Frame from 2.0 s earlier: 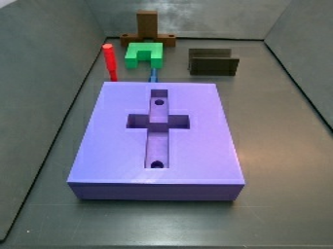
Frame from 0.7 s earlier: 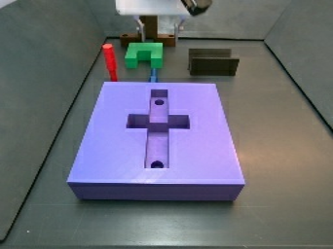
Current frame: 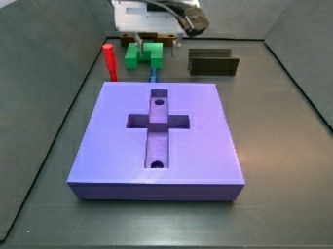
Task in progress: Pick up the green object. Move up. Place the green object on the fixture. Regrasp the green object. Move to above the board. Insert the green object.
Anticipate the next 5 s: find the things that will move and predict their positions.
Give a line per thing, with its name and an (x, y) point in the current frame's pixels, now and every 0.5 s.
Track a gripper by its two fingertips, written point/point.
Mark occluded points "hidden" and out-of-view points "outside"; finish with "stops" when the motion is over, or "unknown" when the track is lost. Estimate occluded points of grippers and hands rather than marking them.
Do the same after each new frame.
green U-shaped block: (144, 55) (144, 54) (145, 54) (146, 54) (147, 53) (148, 47) (150, 38) (157, 33) (172, 27) (190, 29) (203, 31)
gripper: (173, 56)/(143, 56) (172, 60)/(143, 59) (165, 63)/(147, 62) (165, 62)/(152, 62) (165, 61)/(152, 60) (167, 60)/(154, 60) (167, 43)/(153, 43) (175, 41)/(160, 41) (194, 31)/(178, 31) (214, 28)/(198, 30) (229, 24)/(212, 26)

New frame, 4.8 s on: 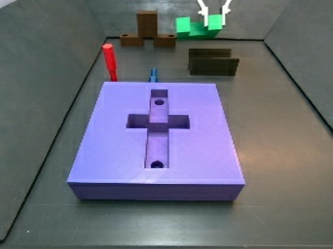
green U-shaped block: (199, 29) (209, 36) (214, 45) (213, 53) stops
gripper: (222, 25)/(206, 26) (236, 26)/(219, 28) (241, 37)/(225, 39) (235, 46)/(220, 48) (248, 34)/(213, 36) (249, 29)/(214, 33) (250, 27)/(215, 29) (257, 23)/(222, 25) (260, 24)/(224, 25) (253, 39)/(220, 39) (251, 41)/(218, 40)

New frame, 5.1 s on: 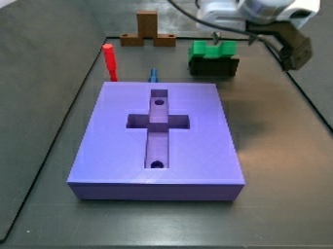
green U-shaped block: (212, 55) (212, 55) (212, 55) (211, 53) (211, 54) (215, 24) hidden hidden hidden hidden hidden
gripper: (249, 43)/(216, 41) (242, 50)/(211, 48) (232, 52)/(218, 51) (232, 51)/(218, 50) (232, 52)/(217, 51) (237, 28)/(221, 26) outside outside outside outside outside

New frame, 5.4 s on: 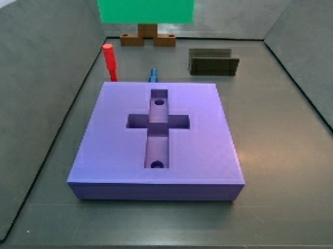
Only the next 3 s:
green U-shaped block: (145, 1) (149, 28) (153, 55) (156, 81) (154, 94) (154, 99) (156, 104)
gripper: outside (196, 5)/(163, 8) (203, 44)/(174, 46) (194, 71)/(168, 72) (189, 87)/(164, 88) (192, 89)/(167, 89) (190, 104)/(167, 105)

